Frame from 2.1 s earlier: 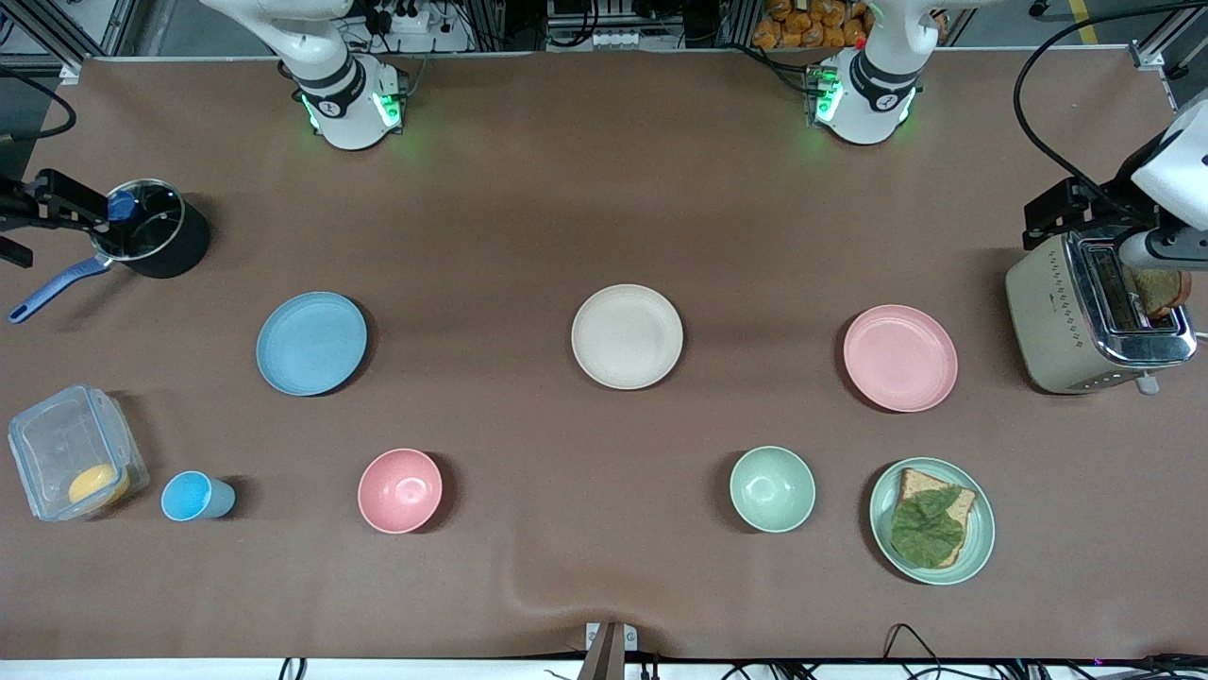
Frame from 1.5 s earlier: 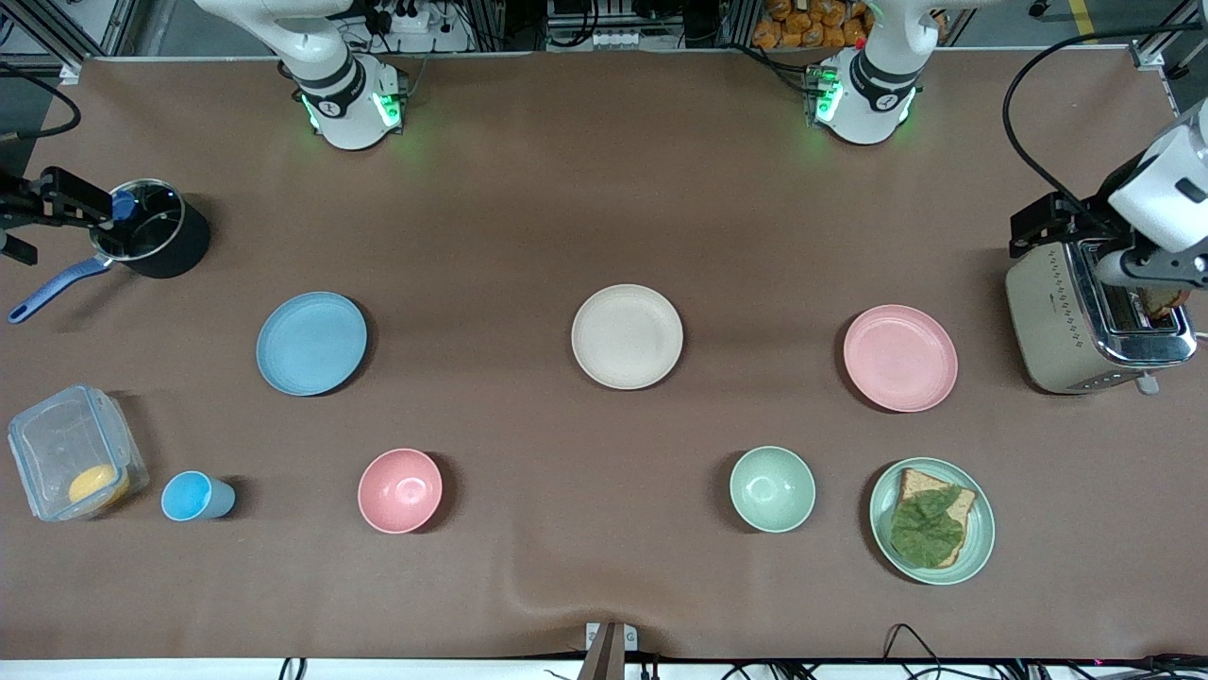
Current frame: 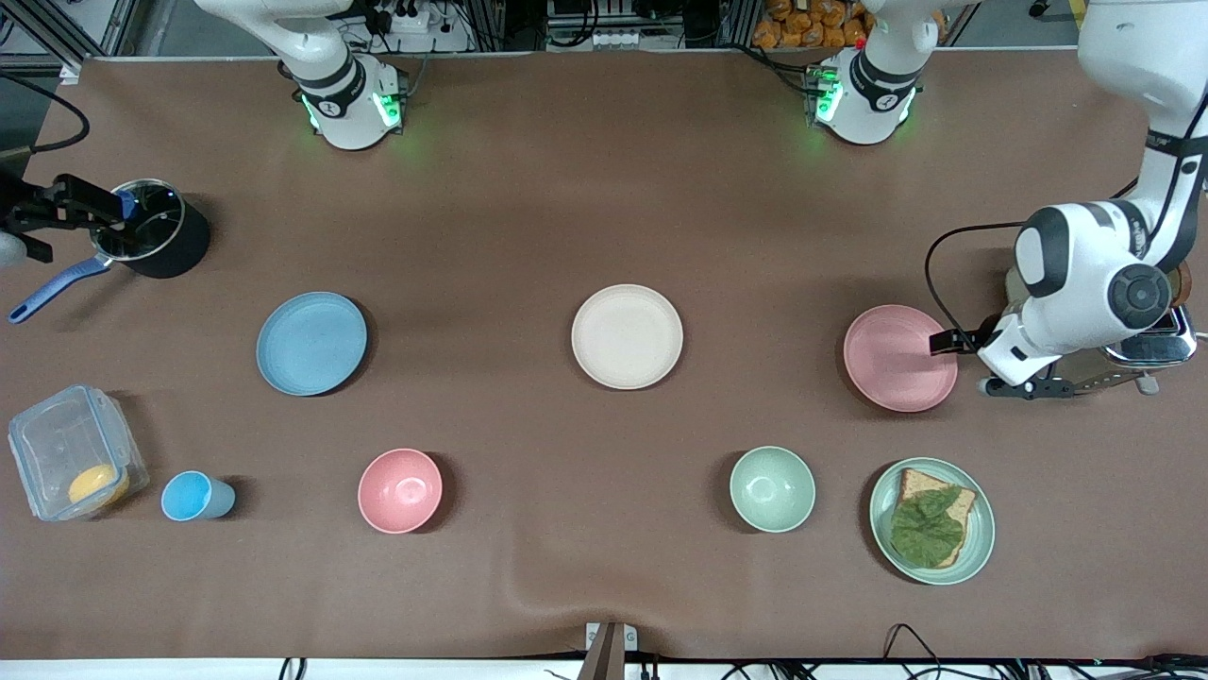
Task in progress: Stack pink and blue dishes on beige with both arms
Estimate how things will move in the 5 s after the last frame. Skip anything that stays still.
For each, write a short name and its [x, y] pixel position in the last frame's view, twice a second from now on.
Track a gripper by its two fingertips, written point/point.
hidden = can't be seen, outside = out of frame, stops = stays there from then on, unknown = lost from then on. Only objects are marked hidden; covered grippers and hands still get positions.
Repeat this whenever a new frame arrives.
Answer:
pink plate: [900, 357] [900, 357] [900, 357] [898, 357] [891, 361] [884, 366] [842, 355] [756, 334] [685, 326] [635, 327] [630, 329]
robot's left gripper: [934, 351]/[985, 352] [922, 352]/[971, 354] [927, 356]/[974, 356] [930, 360]/[961, 360] [946, 368]/[947, 368] [940, 369]/[942, 369] [927, 365]/[929, 365] [835, 352]/[837, 352] [722, 341]/[724, 341] [688, 342]/[689, 343] [680, 344]/[681, 344]
robot's right gripper: [54, 254]/[131, 235] [56, 249]/[132, 231] [60, 246]/[135, 228] [62, 247]/[136, 228] [62, 247]/[136, 228] [63, 247]/[137, 228] [61, 246]/[136, 228] [52, 247]/[125, 231] [60, 257]/[130, 243] [88, 296]/[142, 290] [164, 354]/[207, 345]

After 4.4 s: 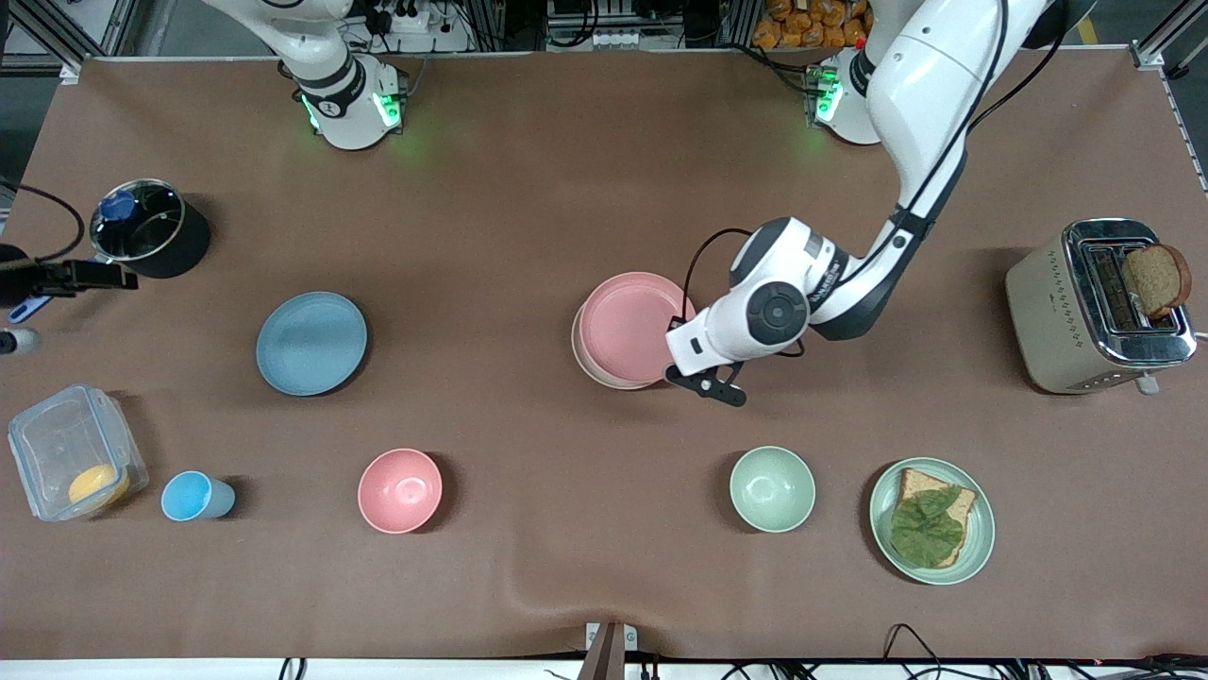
blue plate: [311, 344] [311, 344] [311, 344] [311, 344] [311, 344] [313, 344] [322, 347] [405, 344] [527, 342] [607, 334] [625, 333]
robot's left gripper: [691, 343]/[692, 343] [680, 343]/[682, 343] [677, 344]/[679, 345] [677, 345]/[679, 345] [661, 344]/[694, 353] [725, 359]/[784, 369] [864, 313]/[937, 313] [913, 295]/[989, 290] [974, 280]/[1053, 271] [997, 279]/[1077, 273] [1001, 280]/[1080, 274]
robot's right gripper: [76, 288]/[133, 280] [155, 348]/[199, 339] [213, 365]/[248, 355] [242, 357]/[266, 350] [262, 356]/[279, 351] [263, 354]/[267, 352] [267, 350]/[269, 350] [344, 356]/[346, 356] [469, 346]/[471, 346] [564, 325]/[566, 325] [566, 329]/[583, 328]

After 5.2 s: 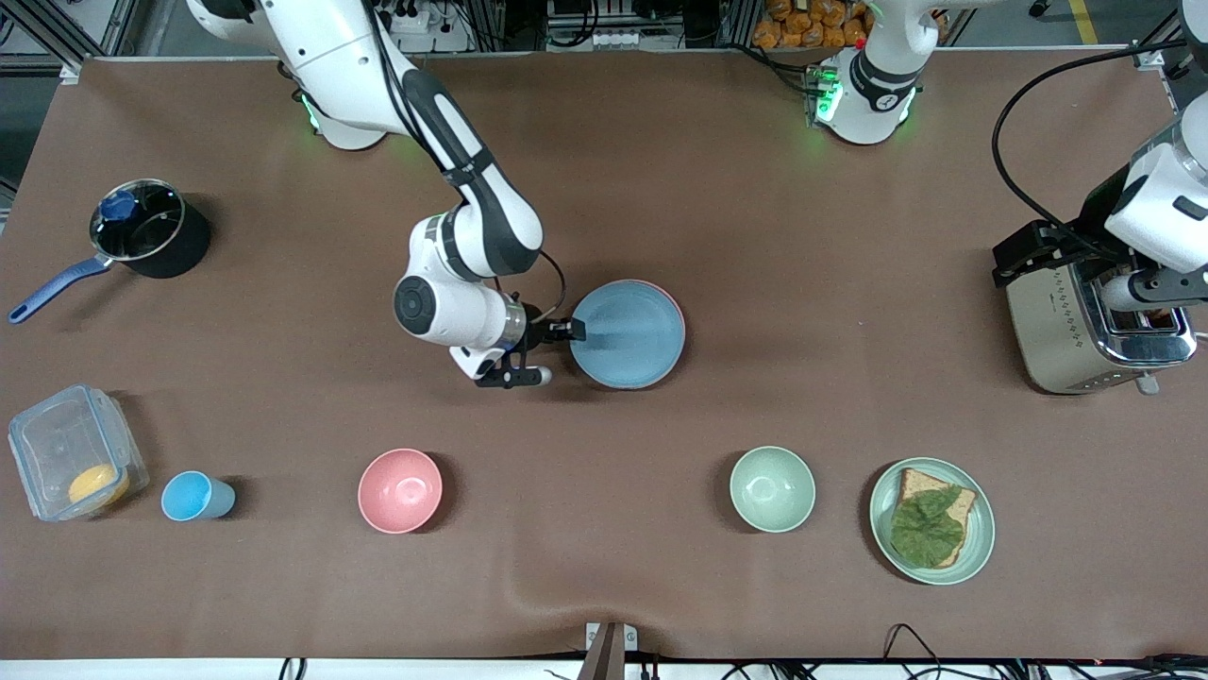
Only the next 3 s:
robot's left gripper: [999, 281]/[1079, 275] [1001, 282]/[1080, 276] [1001, 279]/[1080, 272] [1004, 247]/[1086, 244] stops
robot's right gripper: [555, 337]/[583, 334] [446, 379]/[499, 369] [279, 370]/[342, 365] [92, 316]/[171, 317] [67, 273]/[143, 278] [57, 265]/[132, 271] unknown

